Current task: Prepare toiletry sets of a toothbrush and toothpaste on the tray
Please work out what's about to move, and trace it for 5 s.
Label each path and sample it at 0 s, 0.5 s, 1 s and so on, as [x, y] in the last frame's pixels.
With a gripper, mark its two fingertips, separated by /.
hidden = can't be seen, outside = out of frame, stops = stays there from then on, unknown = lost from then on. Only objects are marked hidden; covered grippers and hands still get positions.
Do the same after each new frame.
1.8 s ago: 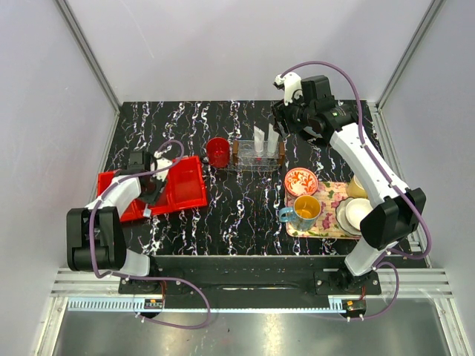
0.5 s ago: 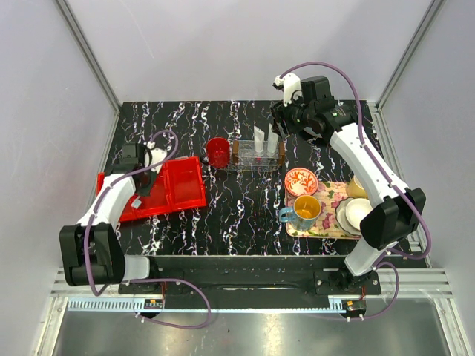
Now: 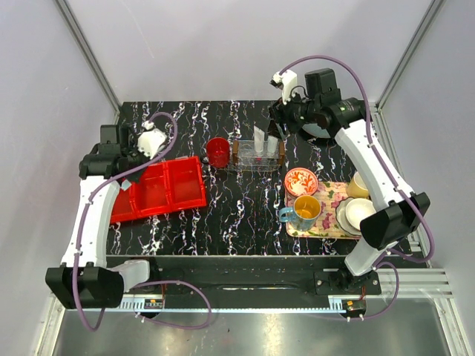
light blue toothbrush: [140, 173] [186, 174] hidden hidden hidden hidden hidden hidden hidden [235, 96] [232, 96]
robot's left gripper: [140, 172]/[141, 173] [182, 176]/[183, 178] [202, 182]/[202, 184] [211, 176]/[210, 178] [212, 170]/[212, 171] [214, 168]/[214, 170] [214, 167]/[214, 169] [217, 151]/[216, 172] [198, 152]/[204, 178] [192, 148]/[206, 169] [219, 127]/[229, 141]
robot's right gripper: [264, 134]/[276, 123] [248, 152]/[256, 138] [245, 157]/[252, 143] [240, 161]/[245, 150] [238, 171]/[241, 161] [234, 179]/[236, 172] [233, 180]/[234, 179] [234, 180]/[235, 178] [236, 160]/[237, 158] [248, 122]/[250, 120] [245, 122]/[247, 120]

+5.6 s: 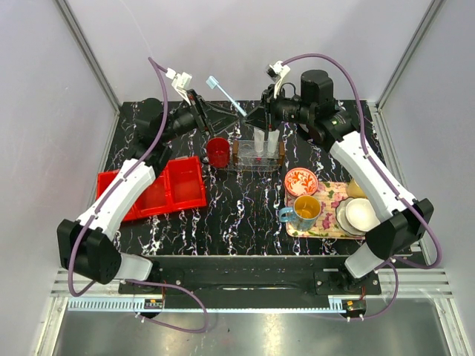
light blue toothbrush: [227, 97] [225, 98] [224, 98] [227, 98] [232, 112] [238, 130] [243, 144] [244, 144] [244, 144] [244, 143] [243, 137]
robot's left gripper: [231, 111]/[238, 116] [234, 107]/[239, 110] [237, 106]/[239, 108] [239, 108]/[241, 109] [240, 122]/[242, 123] [241, 141]/[242, 143] [247, 149]/[248, 151] [248, 150]/[249, 152] [248, 151]/[248, 153] [245, 147]/[248, 156] [218, 136]/[225, 148]
robot's right gripper: [242, 122]/[244, 120] [240, 124]/[242, 122] [240, 125]/[242, 123] [240, 127]/[241, 125] [243, 133]/[250, 123] [245, 133]/[253, 121] [240, 139]/[247, 128] [240, 138]/[244, 131] [240, 138]/[242, 135] [242, 133]/[242, 133] [240, 119]/[240, 119]

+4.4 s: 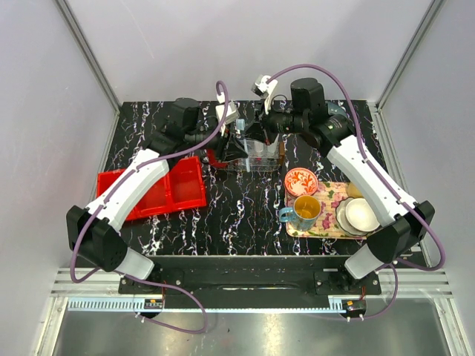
light blue toothbrush: [244, 145] [243, 138] [242, 132] [241, 126] [243, 128] [245, 130] [245, 133] [245, 135] stops
robot's left gripper: [246, 149]/[248, 155] [221, 136]/[228, 148] [214, 140]/[222, 151] stops
robot's right gripper: [241, 136]/[241, 136] [242, 121]/[242, 121] [239, 124]/[239, 124] [240, 118]/[240, 118] [243, 120]/[243, 120] [244, 122]/[244, 122] [244, 125]/[244, 125] [244, 128]/[244, 128] stops

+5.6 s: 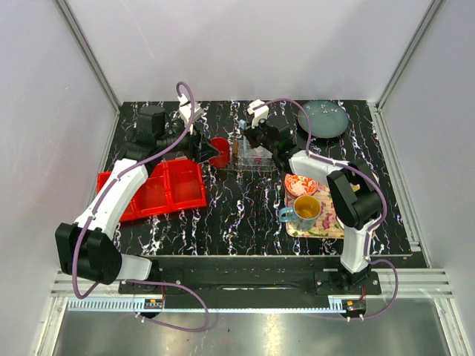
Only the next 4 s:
robot's left gripper: [211, 143]/[220, 152] [211, 143]/[219, 152] [211, 143]/[219, 152] [210, 142]/[218, 152] [203, 139]/[213, 149] [170, 127]/[191, 137] [126, 130]/[153, 131] [123, 133]/[149, 133] [120, 132]/[147, 132]
robot's right gripper: [243, 131]/[243, 131] [242, 131]/[243, 131] [242, 136]/[244, 135] [240, 140]/[243, 138] [240, 128]/[249, 119] [284, 106]/[303, 98] [314, 99]/[345, 94] [322, 110]/[354, 107] [330, 114]/[363, 112]

